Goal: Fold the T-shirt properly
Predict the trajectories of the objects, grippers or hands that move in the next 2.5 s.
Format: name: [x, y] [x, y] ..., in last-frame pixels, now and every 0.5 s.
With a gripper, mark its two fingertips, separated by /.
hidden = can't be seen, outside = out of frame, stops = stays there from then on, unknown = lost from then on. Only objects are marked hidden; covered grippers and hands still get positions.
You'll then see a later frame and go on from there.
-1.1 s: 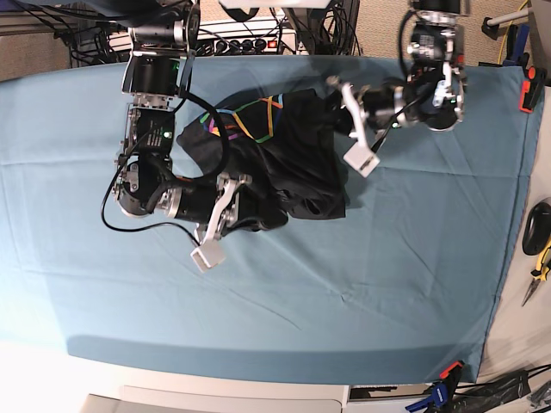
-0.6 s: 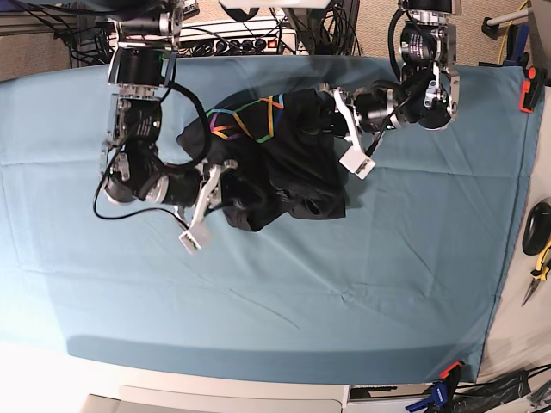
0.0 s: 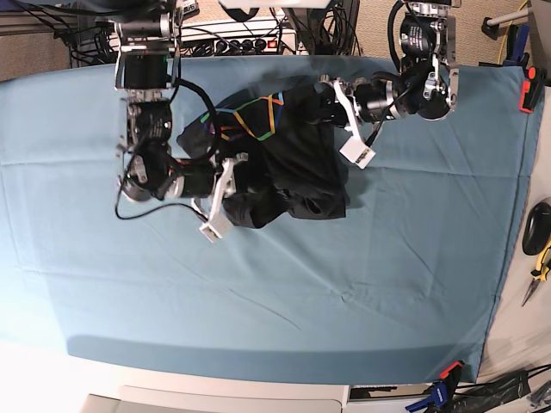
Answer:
robot's left gripper: [305, 120]/[304, 120] [307, 99]/[306, 99] [352, 96]/[351, 95] [493, 89]/[492, 89] [460, 16]/[459, 16] outside
robot's right gripper: [266, 176]/[266, 176] [235, 215]/[234, 215] [188, 264]/[187, 265] [99, 178]/[98, 178] [118, 31]/[118, 31] outside

